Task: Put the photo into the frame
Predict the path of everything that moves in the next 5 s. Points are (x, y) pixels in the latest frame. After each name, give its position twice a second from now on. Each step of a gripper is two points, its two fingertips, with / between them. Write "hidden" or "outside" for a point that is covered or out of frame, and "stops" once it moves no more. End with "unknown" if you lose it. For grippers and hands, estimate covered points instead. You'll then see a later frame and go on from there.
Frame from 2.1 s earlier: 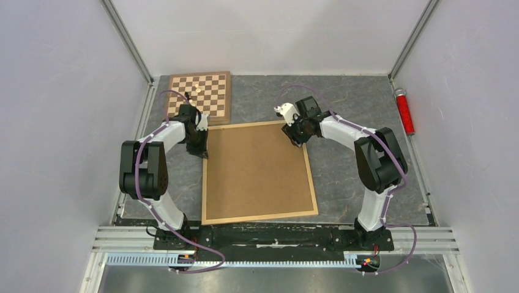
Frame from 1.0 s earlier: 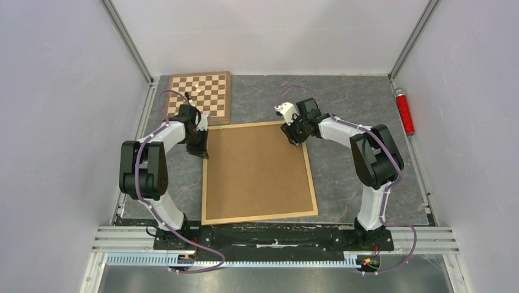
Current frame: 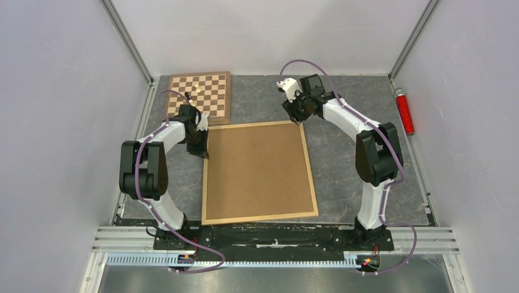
robot's left gripper: (207, 157)/(207, 157) (208, 157)/(208, 157) (208, 157)/(208, 157) (208, 157)/(208, 157) (208, 157)/(208, 157) (208, 158)/(208, 158) (206, 156)/(208, 156) (207, 158)/(209, 158) (207, 156)/(216, 156) (205, 152)/(220, 152) (204, 148)/(219, 149)
robot's right gripper: (292, 119)/(298, 113) (292, 136)/(297, 130) (290, 136)/(295, 129) (290, 138)/(294, 131) (289, 139)/(293, 132) (289, 138)/(293, 130) (290, 137)/(293, 129) (289, 137)/(293, 129) (286, 144)/(291, 133) (298, 168)/(300, 156) (307, 196)/(305, 183)

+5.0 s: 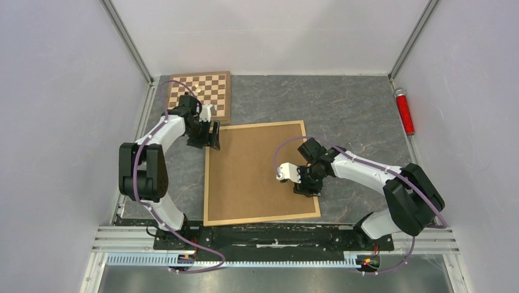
robot's left gripper: (204, 147)/(219, 148) (203, 146)/(219, 148) (222, 157)/(236, 163) (237, 168)/(249, 176) (237, 168)/(248, 177) (237, 168)/(248, 177) (237, 168)/(248, 177) (237, 168)/(247, 177) (237, 168)/(248, 177) (236, 167)/(250, 178) (235, 163)/(248, 174)
robot's right gripper: (307, 196)/(305, 183) (307, 198)/(306, 186) (307, 198)/(306, 187) (307, 199)/(306, 188) (307, 198)/(306, 183) (300, 198)/(299, 181) (292, 211)/(287, 194) (289, 208)/(285, 195) (296, 205)/(292, 191) (313, 209)/(309, 190) (313, 214)/(307, 193)

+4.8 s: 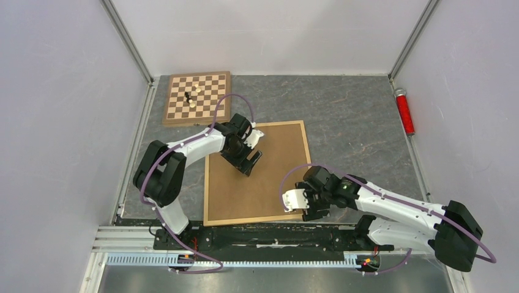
robot's left gripper: (235, 164)/(249, 175) (235, 163)/(248, 174) (235, 163)/(248, 174) (235, 163)/(248, 174) (235, 163)/(248, 174) (235, 163)/(248, 174) (236, 164)/(249, 175) (231, 153)/(245, 163) (215, 123)/(232, 129) (220, 127)/(236, 131) (224, 129)/(240, 133)
robot's right gripper: (313, 212)/(308, 192) (313, 216)/(307, 196) (313, 212)/(309, 194) (313, 209)/(309, 191) (312, 209)/(308, 191) (311, 203)/(309, 189) (312, 196)/(310, 184) (309, 184)/(311, 168) (296, 164)/(301, 152) (288, 159)/(292, 151) (286, 156)/(290, 150)

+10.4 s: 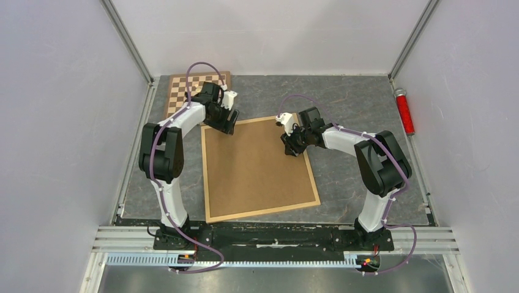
robot's left gripper: (219, 127)/(233, 134) (222, 128)/(235, 133) (222, 129)/(235, 134) (222, 128)/(235, 134) (222, 126)/(235, 132) (221, 128)/(235, 134) (221, 129)/(234, 134) (200, 129)/(216, 134) (189, 140)/(203, 144) stops

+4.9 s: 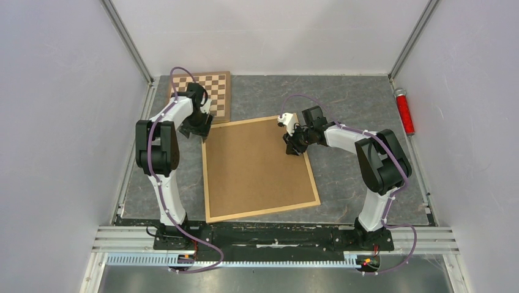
robot's left gripper: (190, 138)/(205, 141) (191, 138)/(206, 141) (191, 138)/(206, 141) (193, 140)/(207, 142) (196, 140)/(210, 141) (198, 141)/(213, 141) (191, 149)/(208, 152) (190, 167)/(206, 170) stops

